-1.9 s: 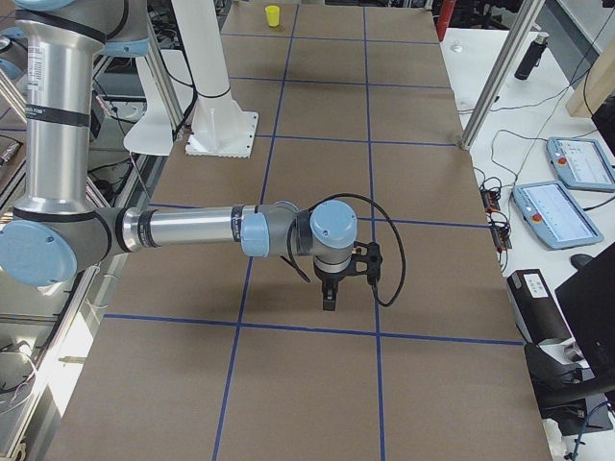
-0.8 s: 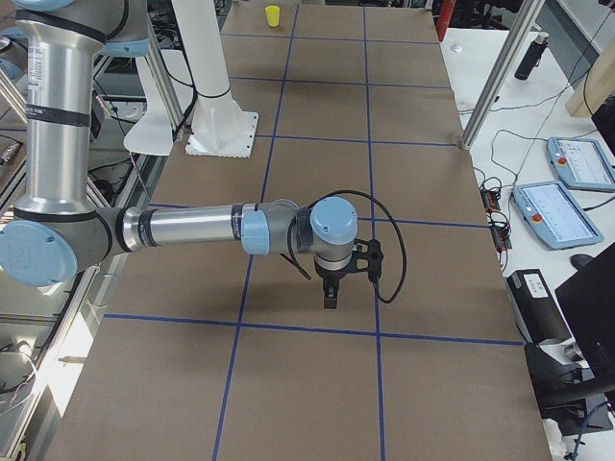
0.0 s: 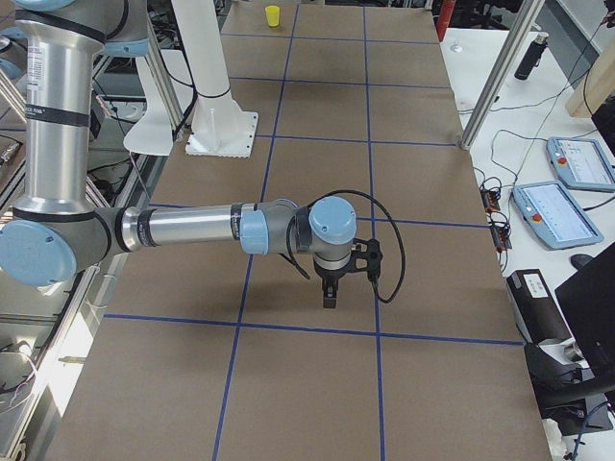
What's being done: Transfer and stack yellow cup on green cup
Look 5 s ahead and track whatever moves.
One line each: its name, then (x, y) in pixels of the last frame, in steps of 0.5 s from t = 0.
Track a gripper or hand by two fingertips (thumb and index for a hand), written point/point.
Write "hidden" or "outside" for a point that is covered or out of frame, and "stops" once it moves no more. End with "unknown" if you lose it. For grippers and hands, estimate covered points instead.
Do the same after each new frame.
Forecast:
human hand: outside (602, 21)/(593, 26) (599, 20)/(590, 24) (596, 19)/(587, 23) (593, 20)/(584, 26) (590, 21)/(581, 27) (588, 22)/(578, 27) (585, 22)/(576, 28) (586, 20)/(577, 26) (587, 18)/(579, 24) (588, 16)/(581, 22)
robot's left gripper: outside outside/(302, 11) outside/(292, 12) outside/(290, 4) (272, 0)/(287, 7) (269, 13)/(285, 17) (270, 13)/(285, 16) (267, 15)/(282, 17) (264, 16)/(279, 18) (264, 14)/(278, 16) (266, 10)/(277, 11)

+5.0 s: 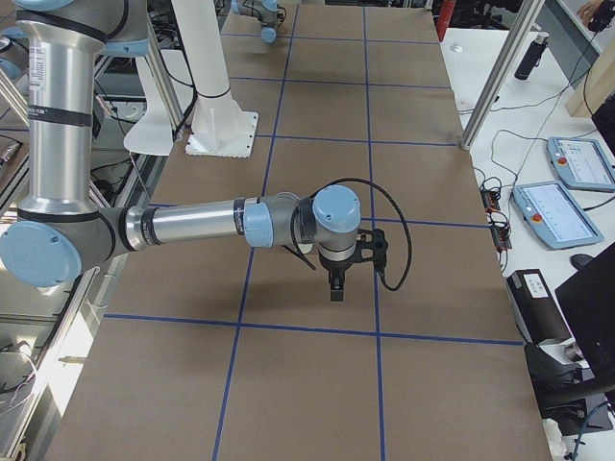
human hand: (588, 16)/(580, 22) (596, 14)/(590, 19) (602, 13)/(596, 18) (604, 15)/(598, 19) (604, 16)/(599, 19) outside outside outside outside outside outside
robot's left gripper: (266, 10)/(277, 11) outside outside outside outside (264, 3)/(276, 10) (273, 19)/(285, 25) (294, 28)/(306, 35) (321, 30)/(332, 38) (346, 40)/(355, 47) (362, 65)/(366, 73)
robot's right gripper: (336, 260)/(337, 293) (336, 260)/(337, 293) (336, 261)/(336, 294) (335, 263)/(335, 296) (335, 264)/(335, 297) (335, 265)/(335, 299) (335, 266)/(335, 300) (336, 265)/(336, 299) (337, 263)/(337, 297) (350, 253)/(351, 286) (359, 240)/(363, 272)

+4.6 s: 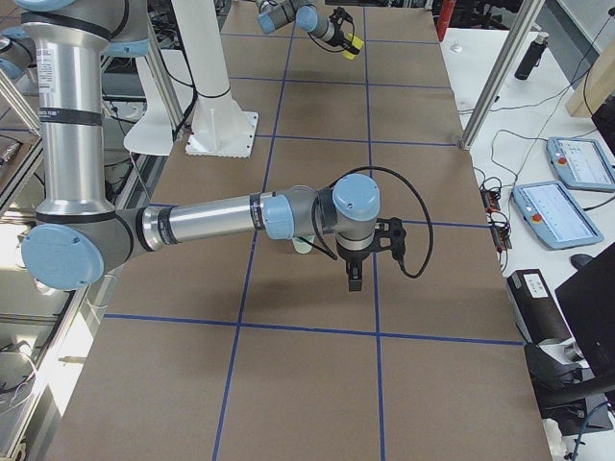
yellow cup: (353, 46) (350, 60) (348, 74) (346, 89) (339, 93) (332, 98) (329, 104) (325, 111) stops
robot's left gripper: (349, 43)/(358, 50) (363, 69)/(365, 76) (359, 85)/(355, 92) (351, 91)/(344, 96) (345, 94)/(336, 98) (337, 102)/(327, 104) (333, 113)/(322, 115) stops
robot's right gripper: (351, 251)/(353, 284) (360, 238)/(365, 270) (365, 232)/(370, 264) (368, 213)/(374, 243) (371, 160)/(377, 186) (357, 132)/(363, 156) (342, 114)/(347, 137) (341, 104)/(344, 127) (338, 104)/(341, 126) (333, 107)/(335, 129) (329, 114)/(330, 132)

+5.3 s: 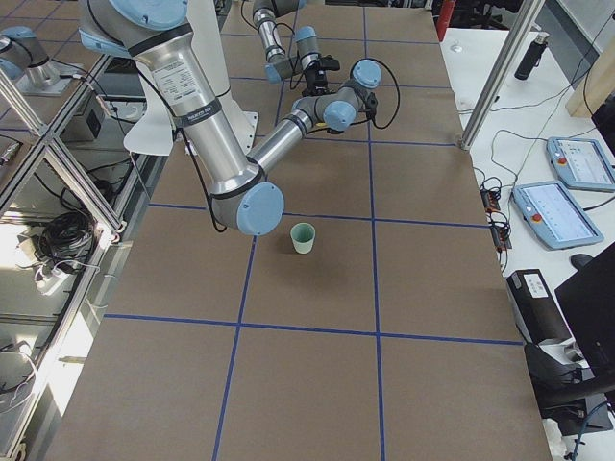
yellow cup: (324, 114) (324, 114) (323, 114) (323, 114) (323, 114) (323, 114) (323, 114) (323, 114) (322, 115) (329, 120) (339, 128)
robot's right gripper: (328, 117)/(329, 131) (327, 120)/(328, 129) (327, 120)/(328, 128) (327, 120)/(328, 128) (327, 120)/(327, 126) (327, 121)/(327, 126) (327, 122)/(327, 124) (327, 122)/(327, 123) (327, 123)/(327, 124) (329, 124)/(329, 125) (348, 134)/(348, 135)

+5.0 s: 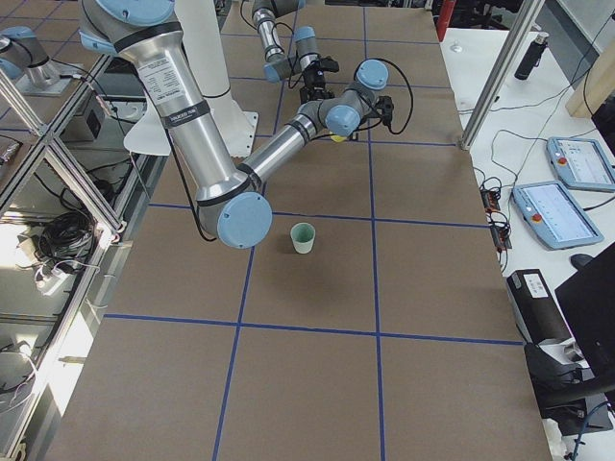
yellow cup: (339, 128) (341, 145) (342, 162) (340, 180) (328, 198) (316, 217) (311, 221) (308, 221) (308, 224) (308, 226) (307, 229)
robot's left gripper: (331, 116)/(313, 115) (346, 112)/(330, 115) (374, 91)/(363, 99) (392, 63)/(383, 72) (400, 44)/(390, 54) stops
robot's right gripper: (348, 134)/(348, 135) (364, 148)/(364, 149) (358, 165)/(358, 166) (341, 185)/(341, 186) (322, 210)/(322, 211) (317, 224)/(318, 224) (315, 225)/(315, 226) (312, 224)/(313, 225) (313, 227)/(314, 228) stops

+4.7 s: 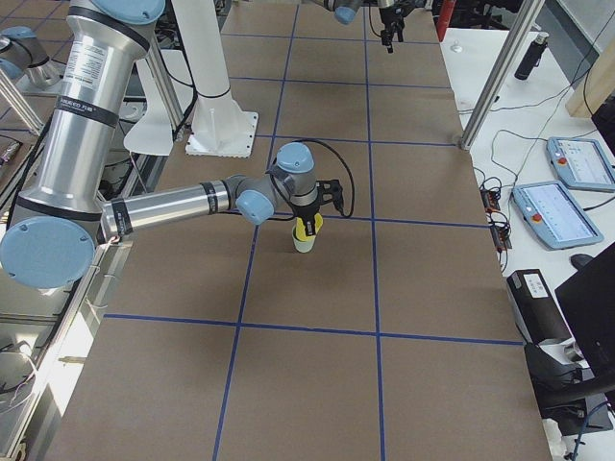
robot's left gripper: (401, 42)/(391, 52) (401, 41)/(391, 51) (405, 29)/(396, 38) outside/(392, 7) outside outside outside outside outside stops
robot's right gripper: (312, 231)/(312, 232) (309, 224)/(311, 235) (305, 220)/(308, 244) (308, 221)/(310, 248) (320, 239)/(318, 268) (321, 253)/(320, 283) (315, 292)/(317, 324) (315, 294)/(315, 327) (323, 285)/(323, 319) (324, 275)/(325, 309) (328, 271)/(330, 305)

